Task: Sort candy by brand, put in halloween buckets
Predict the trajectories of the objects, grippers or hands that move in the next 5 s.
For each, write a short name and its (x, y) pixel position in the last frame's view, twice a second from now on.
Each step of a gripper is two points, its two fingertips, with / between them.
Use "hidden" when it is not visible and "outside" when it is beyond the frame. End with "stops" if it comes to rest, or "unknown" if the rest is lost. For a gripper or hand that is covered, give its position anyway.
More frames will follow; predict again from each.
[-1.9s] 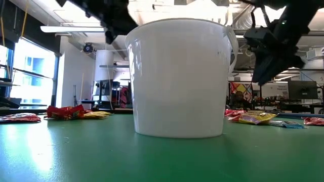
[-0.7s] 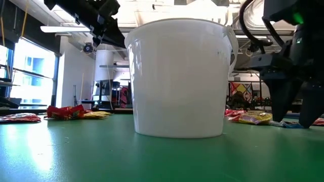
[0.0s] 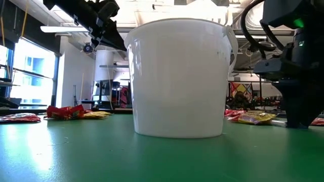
blue candy packet: (287, 124) (285, 118) (261, 79) hidden hidden hidden hidden hidden hidden hidden hidden
robot's left gripper: (128, 49)/(128, 49) (126, 52)/(126, 52) (125, 51)/(125, 51) (124, 52)/(124, 52) (124, 52)/(124, 52) (125, 51)/(125, 51) (108, 41)/(108, 41) (30, 28)/(30, 28) outside outside outside
robot's right gripper: (296, 131)/(304, 132) (302, 121)/(303, 121) (281, 67)/(281, 67) (219, 31)/(219, 31) (177, 52)/(177, 52) (173, 70)/(173, 70) (158, 50)/(161, 54) (158, 37)/(158, 37) (172, 26)/(172, 26) stops

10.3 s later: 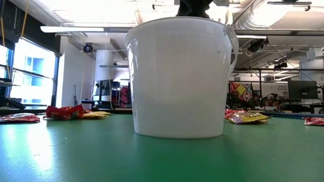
robot's left gripper: outside outside outside outside outside outside (87, 58)/(87, 58) (140, 29)/(140, 29) (164, 42)/(164, 42) (165, 63)/(165, 63) (165, 62)/(165, 62)
robot's right gripper: (173, 27)/(173, 27) (173, 27)/(173, 27) (173, 27)/(173, 27) (173, 27)/(173, 27) (172, 27)/(172, 27) (174, 28)/(174, 28) (170, 34)/(170, 34) (169, 20)/(169, 20) (174, 17)/(174, 17) (198, 16)/(198, 16) (192, 14)/(192, 14)

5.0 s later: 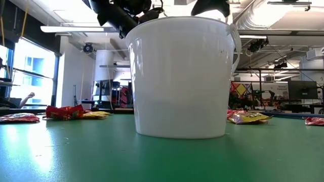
robot's left gripper: (165, 62)/(165, 62) (165, 64)/(165, 64) (160, 70)/(160, 70) (171, 78)/(171, 78) (172, 77)/(173, 76) (174, 57)/(174, 57) (181, 46)/(181, 46) (186, 39)/(186, 39) (183, 54)/(183, 54) (186, 50)/(186, 50) (186, 50)/(186, 50)
robot's right gripper: (192, 14)/(192, 14) (188, 17)/(188, 17) (189, 38)/(189, 38) (195, 33)/(195, 33) (200, 30)/(200, 30) (201, 28)/(201, 28) (208, 23)/(208, 23) (258, 26)/(258, 26) outside outside outside

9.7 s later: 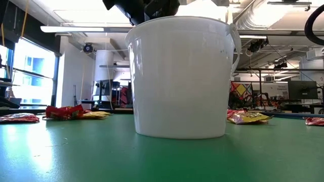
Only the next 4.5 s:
robot's left gripper: (182, 54)/(182, 54) (182, 54)/(182, 54) (182, 54)/(182, 54) (181, 55)/(181, 55) (179, 58)/(179, 58) (179, 58)/(179, 58) (179, 58)/(179, 58) (180, 36)/(180, 36) (184, 23)/(184, 23) (183, 19)/(183, 19)
robot's right gripper: outside outside outside outside outside outside outside outside (276, 74)/(281, 77) (233, 78)/(236, 80)

